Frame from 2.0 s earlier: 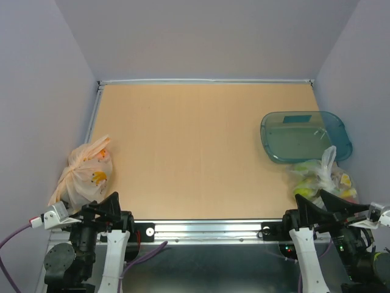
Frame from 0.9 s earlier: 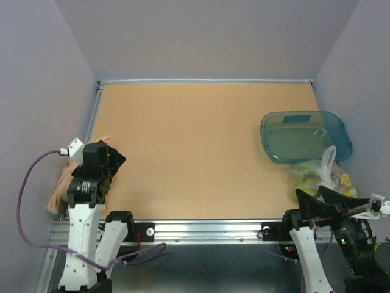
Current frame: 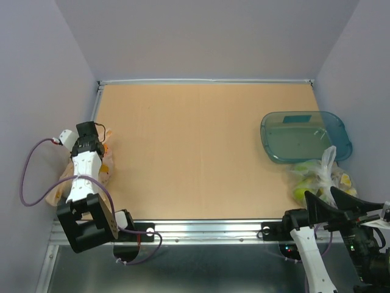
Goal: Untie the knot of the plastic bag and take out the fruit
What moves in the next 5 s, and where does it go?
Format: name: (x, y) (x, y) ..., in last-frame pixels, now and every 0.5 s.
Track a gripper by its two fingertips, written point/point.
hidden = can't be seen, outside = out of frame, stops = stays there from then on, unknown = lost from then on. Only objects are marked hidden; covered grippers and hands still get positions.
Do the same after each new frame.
peach plastic bag with banana print: (87, 171) (131, 161) (198, 160) (220, 176) (221, 179) (222, 176) (221, 177) (216, 178) (211, 178) (208, 175) (196, 161)
robot's left gripper: (93, 161)/(93, 161) (140, 150)/(140, 150) (202, 147)/(202, 147) (204, 181)/(204, 181) (202, 178)/(202, 178) (211, 173)/(211, 173) (208, 175)/(208, 175) (200, 174)/(200, 174) (194, 172)/(194, 172) (191, 170)/(191, 170) (155, 159)/(155, 159)
robot's right gripper: (306, 189)/(329, 184) (308, 188)/(331, 184) (295, 166)/(317, 167) (262, 152)/(281, 156) (239, 156)/(256, 156) (222, 168)/(231, 164) (221, 167)/(229, 162) (218, 175)/(225, 166) (216, 179)/(221, 169) (213, 172)/(213, 172) (232, 147)/(232, 147)

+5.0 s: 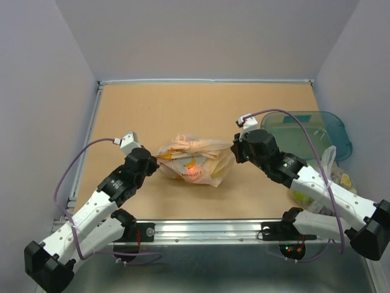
peach plastic bag with banana print: (196, 161) (197, 169) (198, 169) (198, 167) (197, 167) (198, 166) (203, 160) (203, 165) (203, 165) (203, 165) (201, 162)
robot's left gripper: (155, 159)/(155, 159) (164, 156)/(164, 156) (169, 150)/(169, 150) (169, 151)/(169, 151) (167, 153)/(167, 153) (166, 155)/(166, 155) (158, 155)/(158, 155) (154, 153)/(170, 149) (192, 144)/(213, 146) (199, 156)/(221, 158) (186, 150)/(201, 151)
robot's right gripper: (232, 147)/(232, 147) (214, 159)/(224, 148) (203, 168)/(208, 156) (208, 151)/(211, 146) (204, 155)/(208, 146) (207, 150)/(207, 150) (252, 116)/(252, 116) (233, 133)/(233, 133) (230, 136)/(230, 136) (231, 135)/(231, 135) (234, 135)/(234, 135)

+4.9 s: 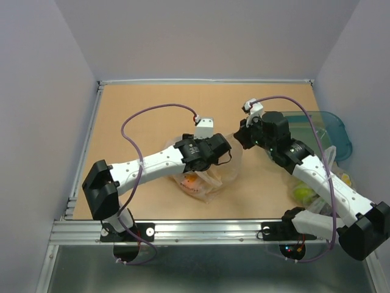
peach plastic bag with banana print: (203, 165) (195, 152) (186, 143) (180, 147) (179, 150) (180, 155) (182, 157) (182, 157) (181, 158) stops
small pineapple: hidden hidden hidden hidden hidden (179, 157) (179, 157) (179, 157) (178, 158) (179, 161) (178, 165)
dark round fruit: hidden hidden hidden (171, 138) (170, 141) (167, 144) (165, 146) (166, 146) (164, 146) (166, 146) (169, 146)
robot's left gripper: (190, 153)/(209, 154) (160, 130)/(163, 130) (148, 121)/(148, 121) (155, 140)/(155, 140) (153, 137)/(153, 137) (147, 138)/(147, 138) (145, 142)/(145, 142) (149, 141)/(149, 141) (151, 142)/(151, 142) (150, 147)/(150, 147) (135, 138)/(153, 132)
robot's right gripper: (232, 135)/(232, 135) (234, 127)/(234, 127) (223, 103)/(234, 98) (192, 127)/(211, 116) (178, 139)/(199, 136) (205, 142)/(205, 142) (237, 170)/(237, 170) (198, 154)/(213, 142) (180, 172)/(188, 157) (166, 221)/(169, 204) (164, 183)/(175, 161)

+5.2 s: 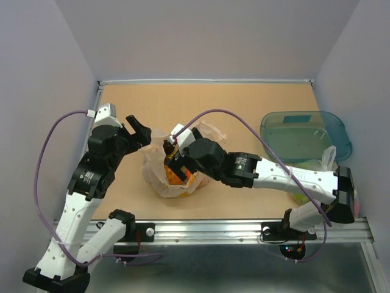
peach plastic bag with banana print: (180, 162) (180, 162) (182, 164) (190, 162) (192, 153) (196, 153) (194, 158) (193, 164) (194, 166) (195, 163) (196, 154)
small pineapple: (176, 167) (176, 167) (178, 164) (172, 160) (184, 150) (186, 150) (180, 154) (181, 157) (180, 161) (181, 160) (183, 153)
orange: (191, 173) (192, 172) (193, 172) hidden hidden hidden hidden hidden hidden (197, 170) (202, 161)
yellow lemon: hidden (196, 156) (198, 156) (202, 155) (208, 150) (211, 150) (211, 152) (209, 161) hidden hidden hidden
oblong yellow fruit: hidden (181, 154) (184, 152) (187, 154) (196, 147) (198, 146) (199, 147) (193, 158) hidden hidden hidden
dark round fruit: (169, 146) (169, 147) (171, 148) hidden (181, 141) (182, 142) (181, 143) (182, 148) hidden hidden hidden
robot's left gripper: (130, 136)/(150, 129) (142, 150)/(161, 143) (153, 170)/(172, 163) (155, 164)/(155, 164) (153, 141)/(153, 141) (159, 142)/(159, 142) (160, 156)/(160, 156) (161, 162)/(161, 162) (162, 162)/(162, 162) (166, 161)/(166, 161) (169, 159)/(169, 159)
robot's right gripper: (172, 163)/(188, 144) (196, 135)/(217, 125) (214, 145)/(217, 144) (234, 153)/(234, 153) (231, 147)/(243, 145) (200, 146)/(210, 134) (184, 195)/(188, 186) (182, 203)/(187, 192) (186, 155)/(202, 154) (186, 149)/(201, 154) (186, 139)/(192, 141)

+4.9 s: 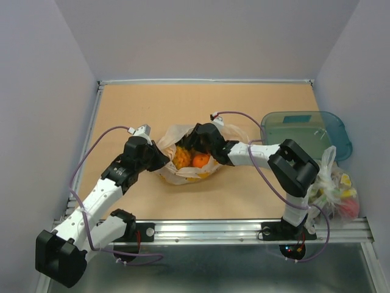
peach plastic bag with banana print: (196, 154) (195, 153) (191, 153) (194, 154) (196, 156) (199, 156) (200, 156) (200, 156) (201, 158) (202, 164) (204, 165)
small pineapple: (183, 153) (184, 152) (193, 156) (193, 145) (193, 116) (254, 111) (287, 126) (297, 140) (300, 142) stops
orange: (201, 161) (206, 157) (208, 163) hidden (205, 165) (205, 166) hidden (205, 165) (203, 166) (201, 168) (201, 170)
dark round fruit: hidden hidden (177, 139) (179, 140) (179, 141) (180, 142) (183, 144) (183, 144) (181, 144) (184, 144) (185, 145)
robot's left gripper: (168, 159)/(168, 159) (166, 158)/(166, 158) (162, 151)/(162, 151) (167, 153)/(167, 153) (165, 155)/(165, 155) (165, 155)/(165, 155) (166, 150)/(166, 150) (165, 149)/(165, 149) (167, 153)/(167, 153) (170, 165)/(170, 165) (173, 167)/(173, 167)
robot's right gripper: (186, 140)/(195, 144) (185, 139)/(185, 139) (190, 149)/(190, 149) (189, 129)/(189, 129) (196, 96)/(196, 96) (272, 81)/(272, 81) (300, 115)/(304, 118) (280, 111)/(300, 119) (196, 149)/(215, 142) (215, 187)/(223, 184) (193, 171)/(211, 163)

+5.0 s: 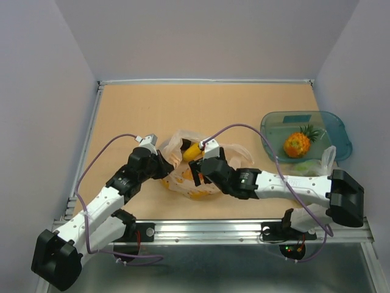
orange: (201, 170) (200, 170) (200, 171) (201, 162) (243, 108) (279, 120) (273, 132) hidden (274, 132) stops
robot's right gripper: (193, 171)/(211, 163) (192, 165)/(208, 159) (188, 171)/(205, 164) (191, 163)/(205, 156) (234, 108)/(252, 107) (275, 115)/(290, 120) (270, 118)/(289, 124) (236, 124)/(256, 125) (188, 169)/(205, 162) (197, 157)/(213, 152) (202, 149)/(217, 146)

